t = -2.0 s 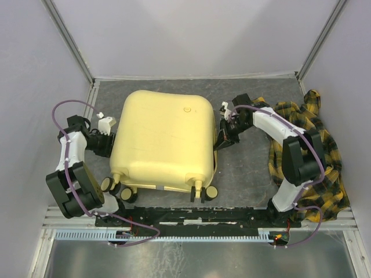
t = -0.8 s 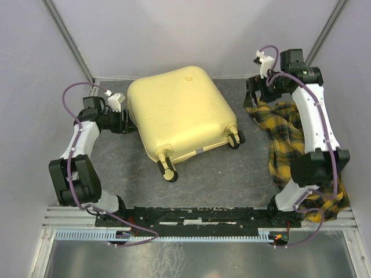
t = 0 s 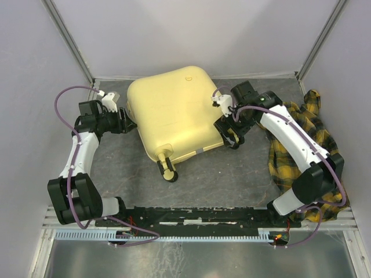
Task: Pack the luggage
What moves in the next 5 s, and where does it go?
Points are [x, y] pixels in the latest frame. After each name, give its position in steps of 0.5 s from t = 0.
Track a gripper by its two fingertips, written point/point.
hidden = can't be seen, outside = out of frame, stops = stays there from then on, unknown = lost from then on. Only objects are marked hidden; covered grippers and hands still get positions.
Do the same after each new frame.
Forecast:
yellow hard-shell suitcase: [181, 117] [181, 117] [177, 109] [178, 111] [178, 112] [178, 112] [175, 107] [172, 104] stops
robot's left gripper: [128, 124]/[137, 125] [127, 123]/[136, 123] [125, 122]/[132, 120] [131, 135]/[138, 132] [133, 136]/[139, 133] [136, 138]/[139, 136] [141, 136]/[142, 135] [136, 123]/[139, 122] [136, 135]/[144, 140] [147, 144]/[154, 151] [152, 142]/[157, 147]
robot's right gripper: [225, 144]/[237, 133] [229, 141]/[238, 133] [228, 113]/[236, 105] [229, 121]/[239, 113] [238, 138]/[251, 128] [221, 151]/[224, 147] [214, 139]/[217, 136] [212, 127]/[219, 121] [215, 134]/[226, 122] [218, 136]/[230, 125] [233, 119]/[249, 110]

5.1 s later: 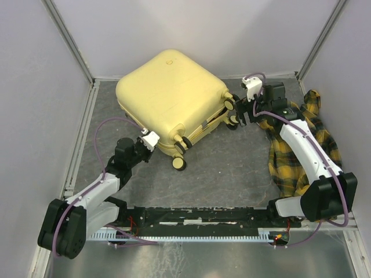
robot's left gripper: [153, 142]/[156, 145] [154, 146]/[154, 146] [158, 149]/[158, 149] [161, 152]/[161, 152] [168, 154]/[168, 154] [175, 157]/[175, 157] [187, 153]/[187, 153] [197, 147]/[197, 147] [206, 137]/[206, 137] [216, 132]/[223, 137] [221, 122]/[237, 138]
robot's right gripper: [236, 118]/[252, 109] [233, 111]/[247, 100] [228, 107]/[237, 99] [226, 105]/[233, 100] [225, 103]/[233, 99] [226, 106]/[233, 102] [226, 107]/[233, 103] [227, 107]/[236, 102] [228, 107]/[236, 102] [227, 108]/[235, 103] [224, 111]/[232, 106]

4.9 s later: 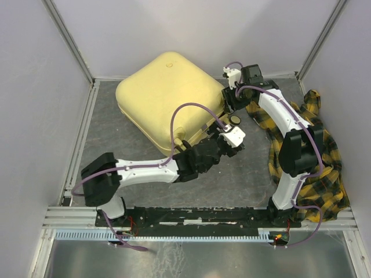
robot's left gripper: [224, 122]/[239, 136] [190, 110]/[207, 125] [164, 108]/[181, 122] [157, 114]/[171, 129] [161, 116]/[173, 132] [169, 122]/[175, 142] [188, 134]/[184, 155] [193, 143]/[184, 162] [190, 145]/[184, 156] [186, 149]/[179, 159] [186, 149]/[179, 160]
robot's right gripper: [224, 111]/[232, 106] [226, 111]/[238, 104] [225, 122]/[236, 116] [209, 139]/[217, 134] [200, 142]/[205, 139] [203, 140]/[203, 140] [207, 140]/[207, 140] [210, 138]/[210, 138] [216, 134]/[216, 134] [232, 127]/[232, 127] [241, 119]/[241, 119]

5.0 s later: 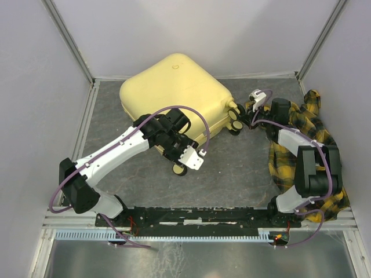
yellow hard-shell suitcase: [176, 109] [176, 109] [169, 112] [169, 112] [167, 112] [164, 111] [161, 105] stops
robot's left gripper: [186, 149]/[179, 160] [186, 151]/[179, 161] [177, 154]/[168, 169] [196, 140]/[193, 153] [179, 160]/[177, 165] [153, 169]/[151, 174] [150, 170]/[147, 175] [184, 115]/[186, 133] [141, 102]/[158, 110] [105, 106]/[118, 98] [117, 102]/[125, 95]
robot's right gripper: [241, 117]/[241, 117] [239, 108]/[239, 108] [227, 117]/[227, 117] [227, 119]/[227, 119] [227, 119]/[227, 119] [223, 125]/[223, 125] [219, 110]/[219, 110] [217, 111]/[217, 111] [226, 104]/[232, 101] [215, 84]/[221, 83] [206, 98]/[210, 97]

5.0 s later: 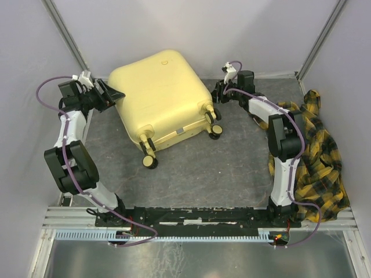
yellow hard-shell suitcase: [161, 104] [171, 108] [171, 110] [171, 110] [171, 110] [171, 110] [171, 110] [171, 110] [171, 110] [171, 108] [173, 107]
robot's left gripper: [117, 102]/[125, 95] [129, 94]/[140, 93] [133, 86]/[144, 85] [130, 92]/[142, 93] [128, 96]/[141, 96] [125, 102]/[139, 102] [118, 118]/[134, 123] [112, 134]/[127, 140] [117, 137]/[127, 141] [117, 135]/[127, 140] [111, 121]/[120, 127]
robot's right gripper: [206, 99]/[210, 98] [214, 121]/[218, 118] [215, 140]/[220, 135] [217, 161]/[224, 153] [206, 162]/[214, 152] [208, 150]/[209, 149] [209, 151]/[209, 151] [208, 151]/[208, 151] [211, 148]/[211, 148] [218, 136]/[218, 136] [210, 134]/[210, 134]

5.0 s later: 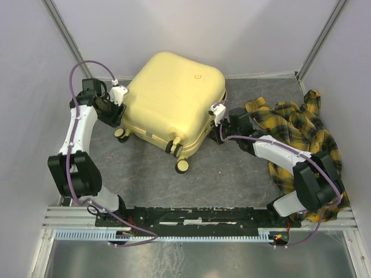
yellow hard-shell suitcase: [173, 107] [173, 105] [173, 105] [173, 105] [173, 105] [175, 110] [176, 116] [176, 119] [173, 118] [169, 115] [165, 112]
robot's left gripper: [111, 118]/[119, 124] [109, 102]/[125, 111] [147, 137]/[159, 149] [163, 142]/[173, 152] [165, 144]/[171, 151] [152, 149]/[155, 160] [133, 148]/[135, 159] [125, 147]/[127, 157] [124, 146]/[126, 156] stops
robot's right gripper: [207, 135]/[207, 135] [198, 138]/[198, 138] [197, 138]/[197, 138] [197, 138]/[197, 138] [199, 137]/[199, 137] [214, 143]/[214, 143] [231, 144]/[231, 144] [234, 143]/[234, 143] [230, 132]/[230, 132] [226, 120]/[226, 120] [221, 113]/[221, 113]

